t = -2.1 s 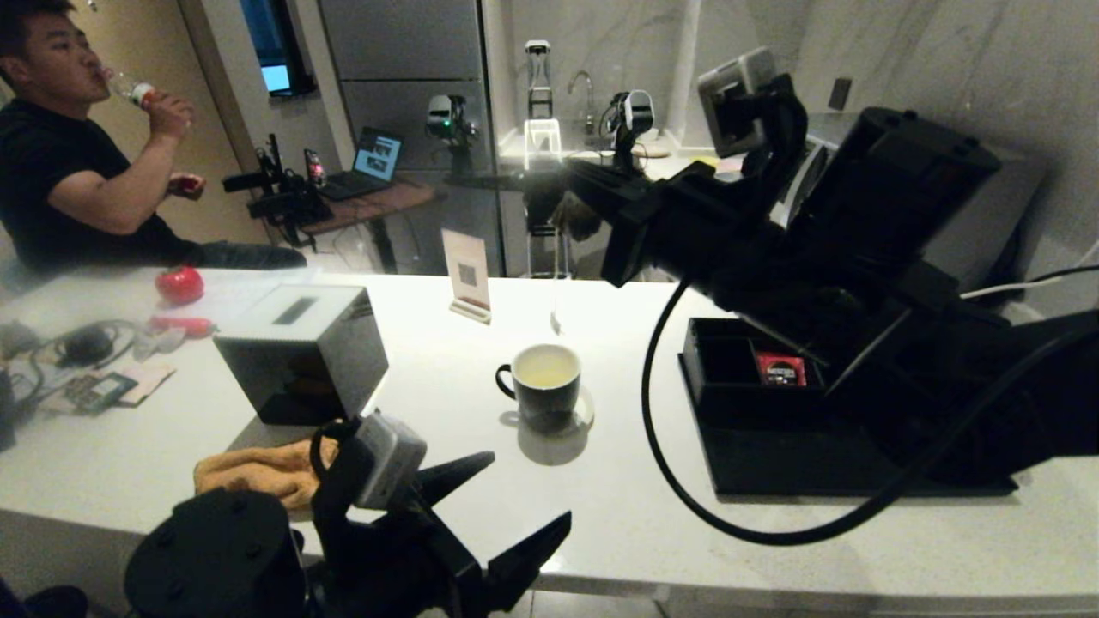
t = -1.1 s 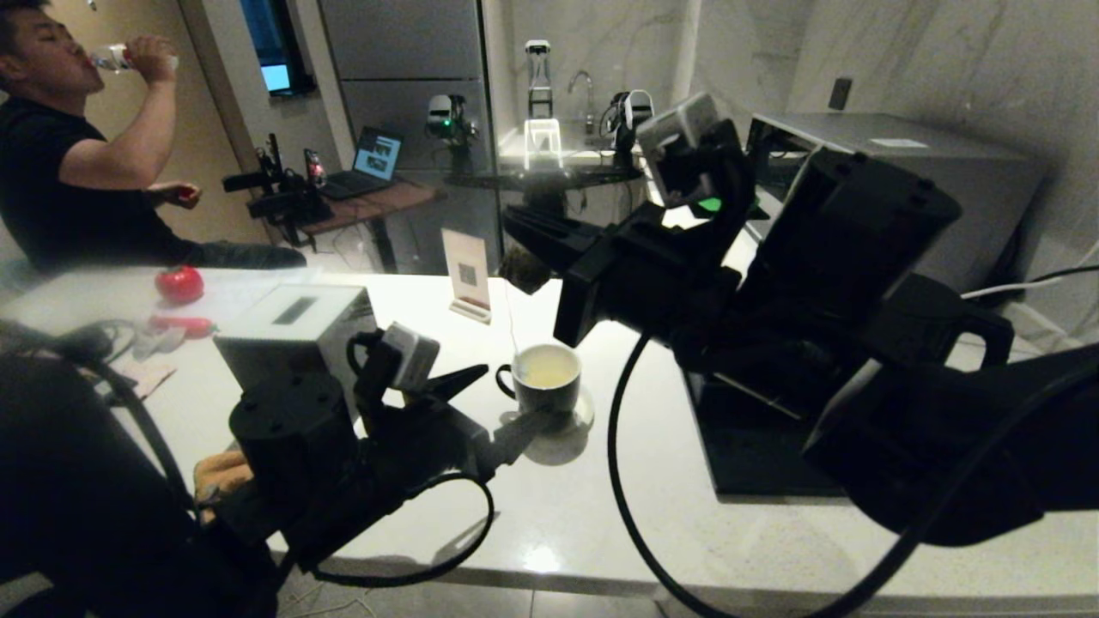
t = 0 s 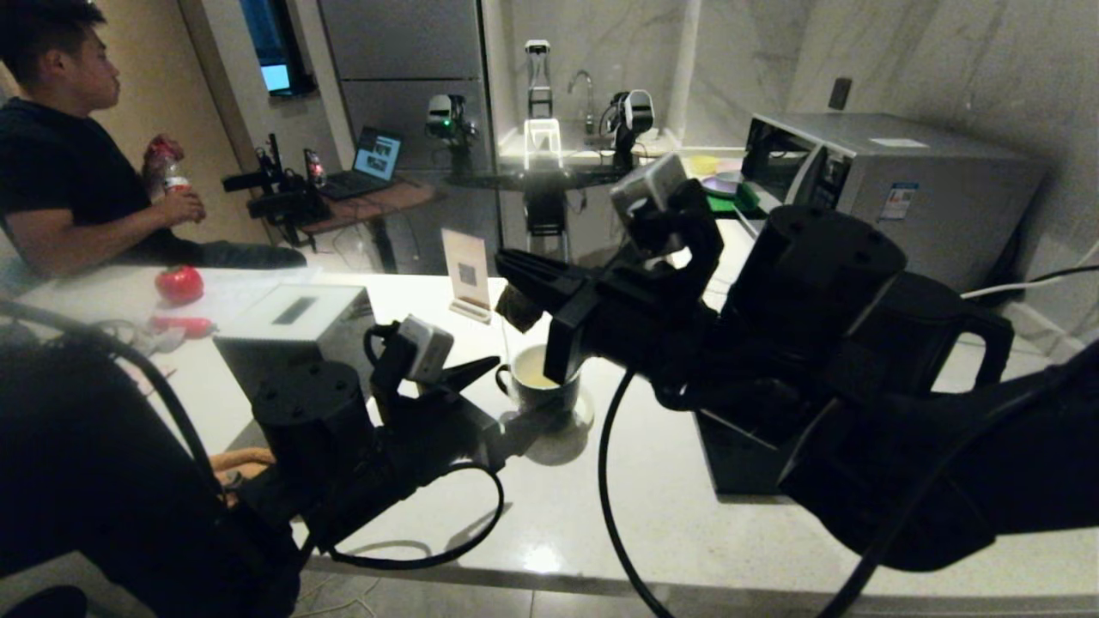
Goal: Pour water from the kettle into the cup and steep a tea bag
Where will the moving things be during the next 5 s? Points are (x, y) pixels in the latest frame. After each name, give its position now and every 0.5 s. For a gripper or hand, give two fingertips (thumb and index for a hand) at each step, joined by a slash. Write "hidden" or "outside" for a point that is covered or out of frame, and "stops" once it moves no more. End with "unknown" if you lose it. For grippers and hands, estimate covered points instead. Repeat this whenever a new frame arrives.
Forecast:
tea bag: (519, 307) (518, 314) (522, 313) (525, 311) (525, 313) (525, 315) (526, 324) (528, 345) (530, 365) (524, 402) (510, 457)
plastic water bottle: (173, 187) (157, 196) (140, 203) (72, 227) (52, 237) (32, 246) (21, 252) stops
hand on the left: (170, 192)/(189, 189) (150, 200)/(169, 198) (130, 207)/(151, 205) (67, 225)/(88, 225) (57, 188)/(73, 194) (47, 152)/(57, 163) (57, 133)/(63, 146) (98, 139)/(101, 152) (138, 145)/(139, 157) (160, 148)/(160, 160) outside
hand on the right: (163, 151)/(177, 151) (157, 160)/(174, 159) (176, 169)/(197, 172) (202, 185)/(218, 192) (205, 160)/(218, 168) (208, 135)/(218, 143) (219, 123)/(228, 132) (244, 132)/(252, 142) (268, 140)/(276, 151) (289, 143)/(296, 155) (305, 141)/(312, 152)
robot's left gripper: (493, 364)/(563, 394) (493, 363)/(563, 394) (494, 363)/(563, 395) (495, 363)/(564, 395) (507, 370)/(552, 390) (526, 379)/(528, 380) stops
robot's right gripper: (499, 254)/(501, 253) (498, 263)/(499, 262) (505, 262)/(507, 261) (507, 261)/(509, 260) (507, 264)/(509, 263) (507, 265)/(509, 264) (507, 269)/(509, 267) (513, 293)/(515, 291) (511, 320)/(512, 319) (509, 338)/(511, 336) (502, 342)/(531, 321)

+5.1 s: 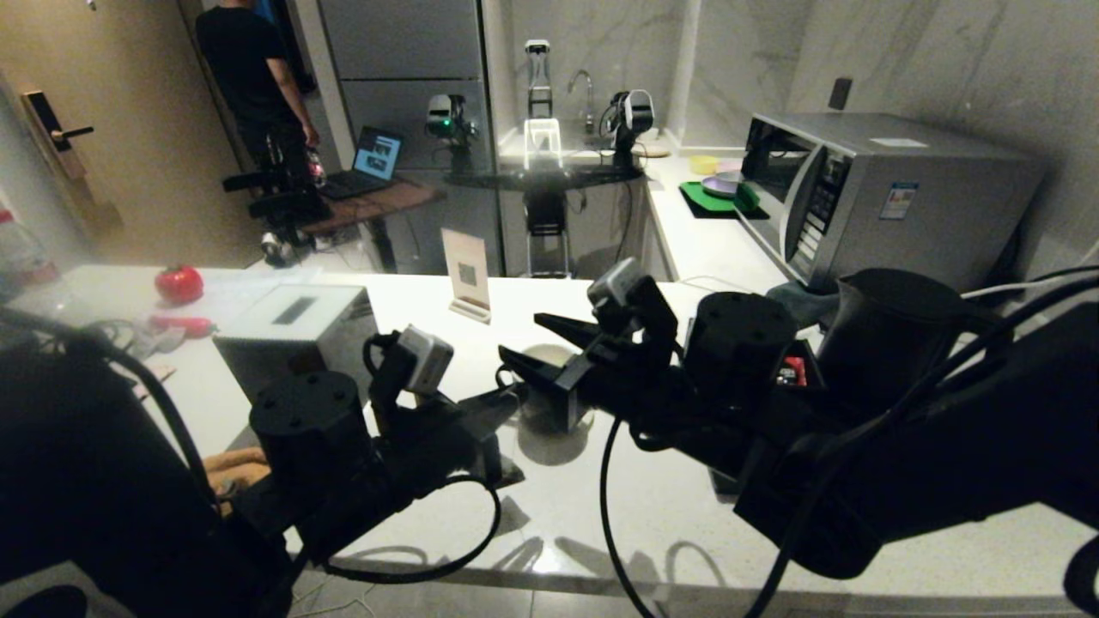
tea bag: (507, 472) (532, 475) (533, 476) (533, 477) (530, 477) (510, 475) (519, 489) (533, 505) (512, 496) (501, 490) (492, 479)
robot's left gripper: (523, 389)/(524, 390) (520, 390)/(522, 391) (519, 395)/(520, 396) (517, 397)/(519, 398) (513, 388)/(515, 389) (510, 391)/(512, 392) (512, 405)/(514, 406) (508, 406)/(510, 407) (505, 400)/(507, 401) (499, 393)/(500, 394) (480, 404)/(482, 405)
robot's right gripper: (499, 343)/(537, 315) (506, 320)/(567, 280) (586, 256)/(658, 222) (698, 227)/(744, 211) (886, 205)/(888, 205) (1027, 295)/(1029, 294) (1081, 408)/(1084, 408) outside outside outside outside

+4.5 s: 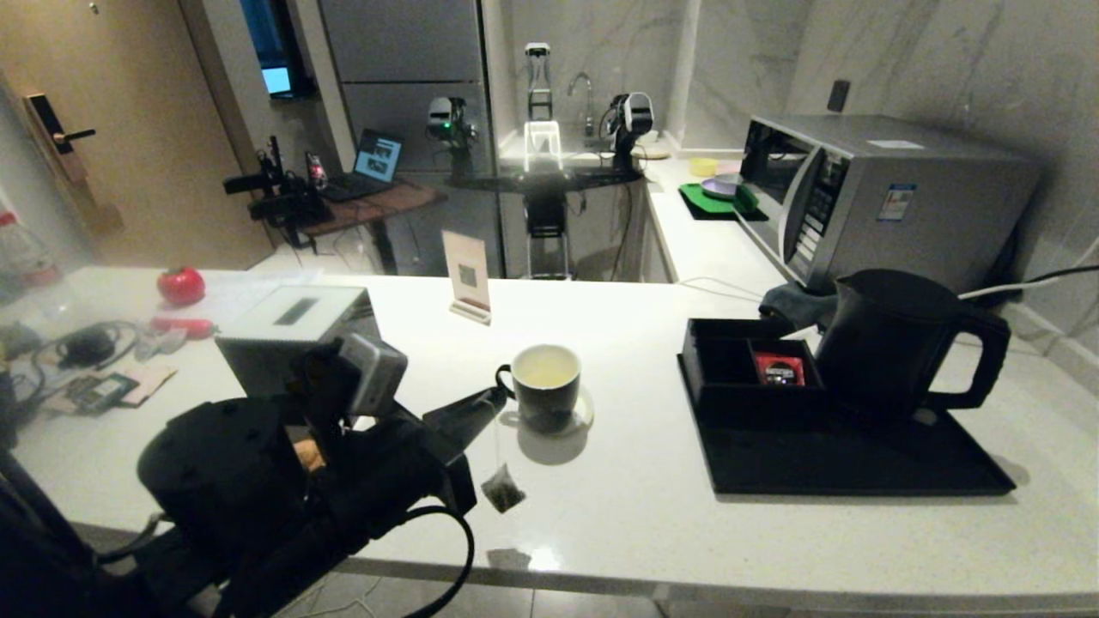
tea bag: (501, 491) (493, 480) (484, 469) (480, 452) (495, 413) (507, 375) (517, 356) (540, 357) (568, 356) (581, 355) (548, 354)
robot's left gripper: (499, 394)/(501, 395) (481, 406)/(483, 407) (474, 368)/(476, 369) (476, 337)/(478, 338) (480, 301)/(482, 302) (490, 279)/(492, 279) (519, 246)/(521, 247) (554, 262)/(556, 262) (565, 279)/(567, 280) (562, 269)/(564, 269) (561, 263)/(563, 263)

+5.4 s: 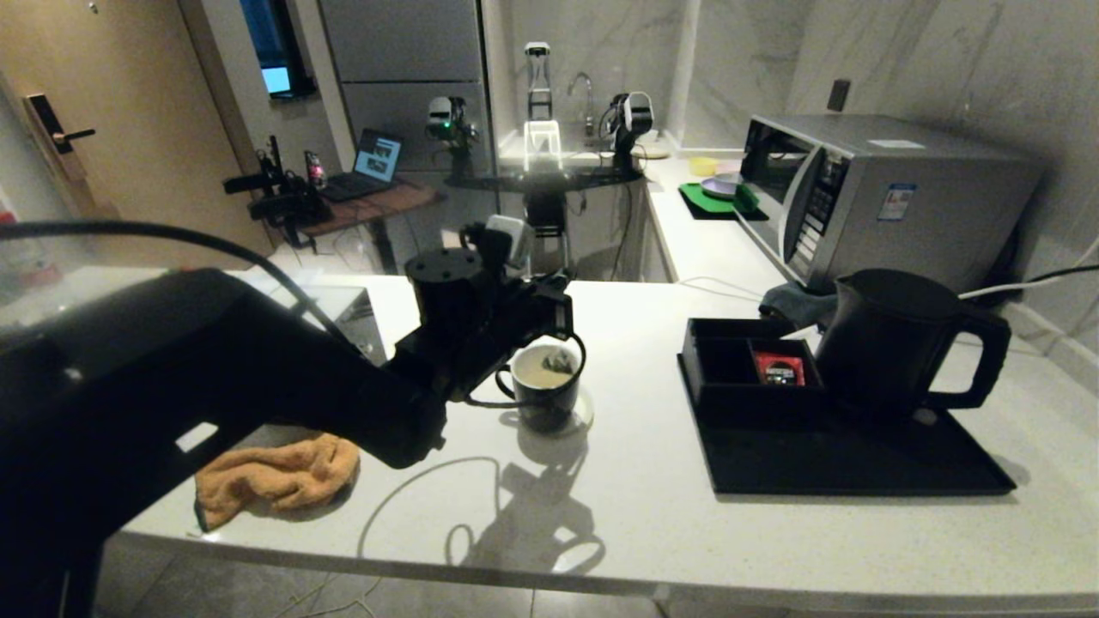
tea bag: (558, 362) (554, 371) (548, 378) (552, 371) (552, 363) (547, 371) (545, 378) (547, 374) (549, 366) (544, 345) (539, 338)
robot's left gripper: (565, 275)/(566, 275) (564, 291)/(566, 291) (563, 311)/(565, 311) (559, 287)/(561, 288) (549, 272)/(550, 273) (549, 293)/(551, 293) (549, 315)/(551, 315) (551, 316)/(552, 316) (548, 283)/(549, 283) (539, 251)/(541, 252) (534, 250)/(536, 251)

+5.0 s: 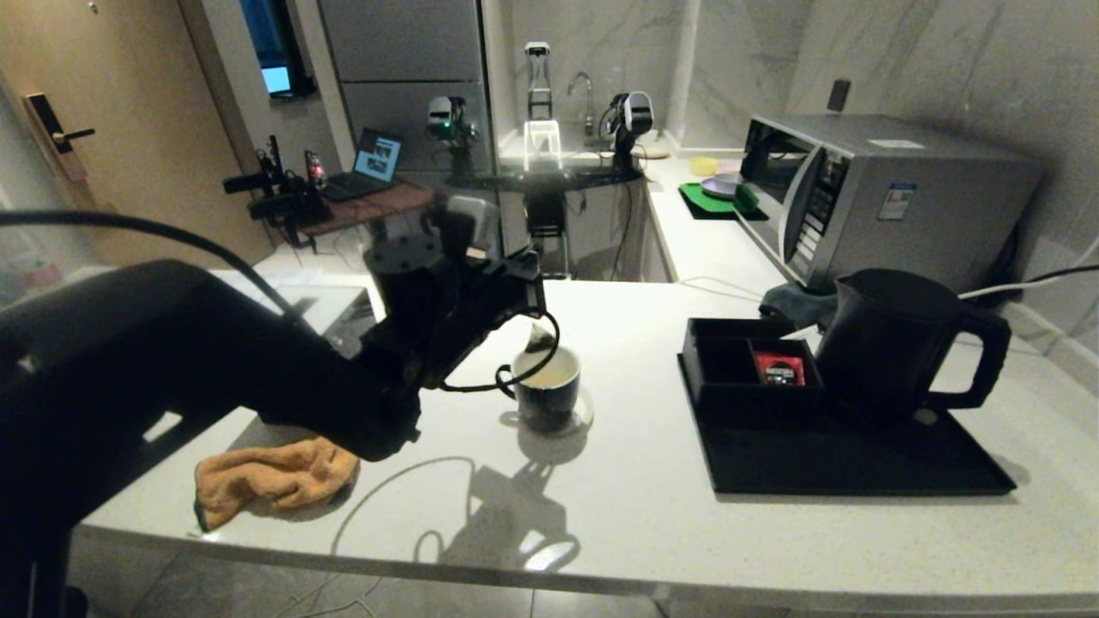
tea bag: (539, 338) (541, 355) (545, 372) (546, 379) (549, 379) (549, 365) (549, 348) (552, 335) (548, 333) (521, 315) (477, 287)
robot's left gripper: (534, 250)/(536, 251) (537, 270)/(539, 270) (542, 296)/(543, 296) (553, 315)/(554, 315) (562, 314)/(563, 314) (557, 276)/(559, 277) (551, 247)/(553, 247) (550, 241)/(552, 242) (543, 236)/(545, 236) (511, 218)/(513, 218) (462, 188)/(464, 188)

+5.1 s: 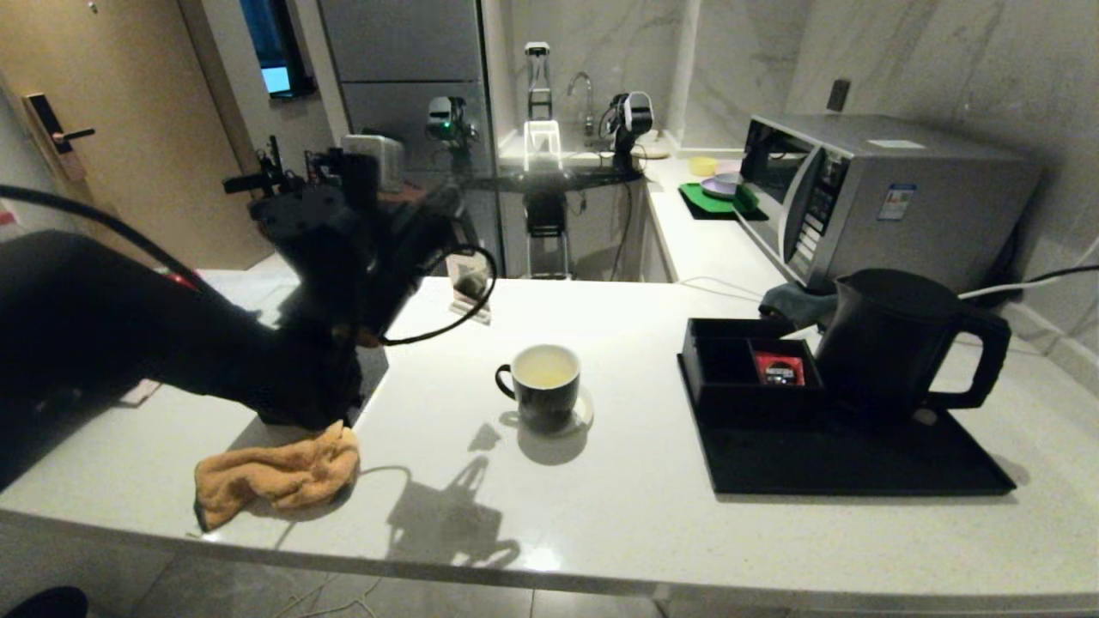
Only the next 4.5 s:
tea bag: (470, 283) (416, 266) (355, 244) (289, 243) (242, 263) (241, 287) (255, 297) (267, 305) (266, 303) (268, 287)
robot's left gripper: (455, 183)/(456, 183) (392, 158)/(394, 158) (327, 134)/(329, 134) (245, 133)/(248, 133) (200, 149)/(202, 149) (207, 175)/(209, 174) (214, 193)/(216, 193) (222, 210)/(224, 210) (230, 205)/(232, 205) (224, 179)/(226, 179)

